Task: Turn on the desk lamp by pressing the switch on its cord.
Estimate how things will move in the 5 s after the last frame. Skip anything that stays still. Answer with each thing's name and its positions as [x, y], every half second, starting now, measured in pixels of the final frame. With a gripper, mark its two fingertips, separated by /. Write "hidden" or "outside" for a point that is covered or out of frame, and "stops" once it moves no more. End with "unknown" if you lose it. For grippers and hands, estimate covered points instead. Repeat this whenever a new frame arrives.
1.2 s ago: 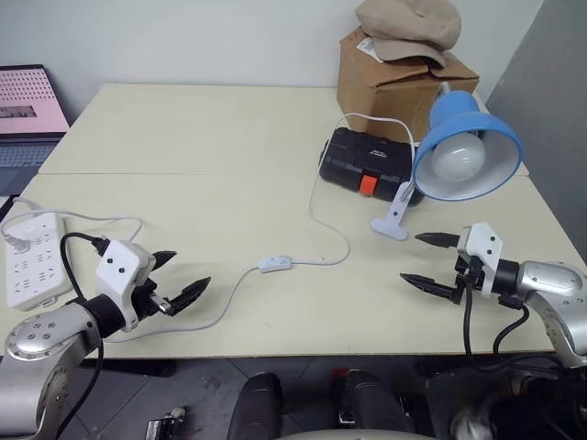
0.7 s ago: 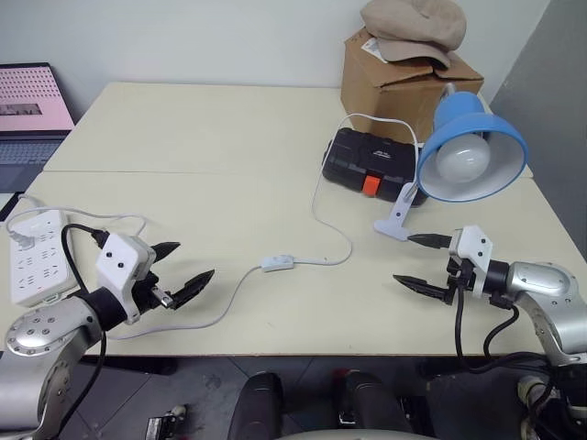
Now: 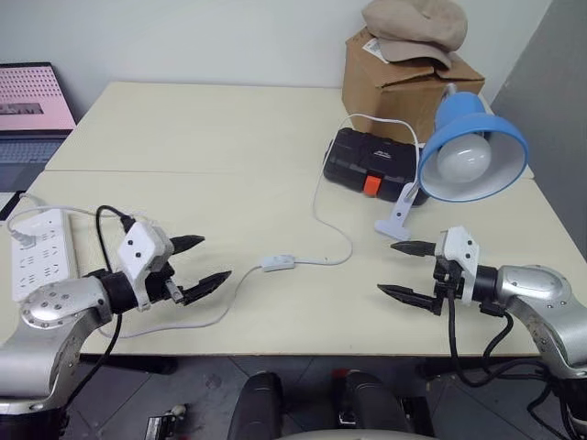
white lamp cord switch: [278, 263] [278, 263] [279, 263] [281, 263] [283, 266] [305, 248] [330, 230] [331, 225] stops
left gripper: [205, 238]/[232, 271] [246, 244]/[261, 277] [268, 252]/[277, 281] [273, 256]/[279, 277] [273, 260]/[278, 274] [296, 243]/[301, 258] [320, 225]/[326, 241] [319, 221]/[328, 236] stops
right gripper: [390, 246]/[377, 285] [389, 257]/[374, 296] [388, 264]/[372, 305] [386, 264]/[369, 304] [383, 261]/[367, 302] [359, 258]/[347, 275] [327, 256]/[323, 244] [334, 237]/[326, 221] [337, 233]/[326, 212] [337, 232]/[323, 207] [335, 230]/[323, 208]

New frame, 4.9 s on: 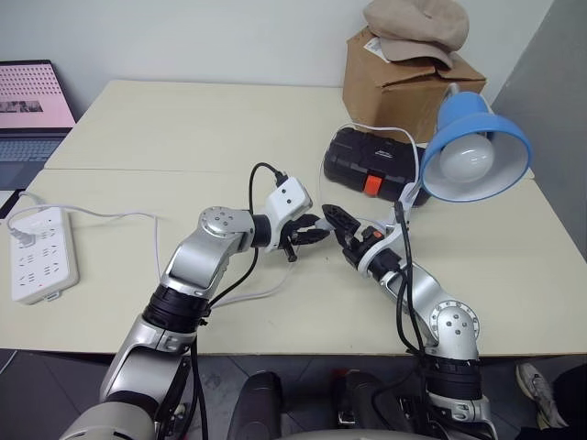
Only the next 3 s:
white lamp cord switch: [333, 223] [334, 220] [334, 219] [335, 221] [320, 218] [314, 234] [314, 240]
left gripper: [320, 218]/[330, 233] [322, 216]/[331, 232] [322, 215]/[331, 231] [323, 216]/[333, 232] [309, 214]/[318, 229] [303, 229]/[310, 246] [269, 218]/[283, 246]
right gripper: [336, 231]/[322, 205] [332, 226]/[324, 214] [330, 223]/[325, 217] [340, 230]/[331, 207] [354, 245]/[327, 253] [371, 240]/[345, 275] [391, 228]/[369, 266]

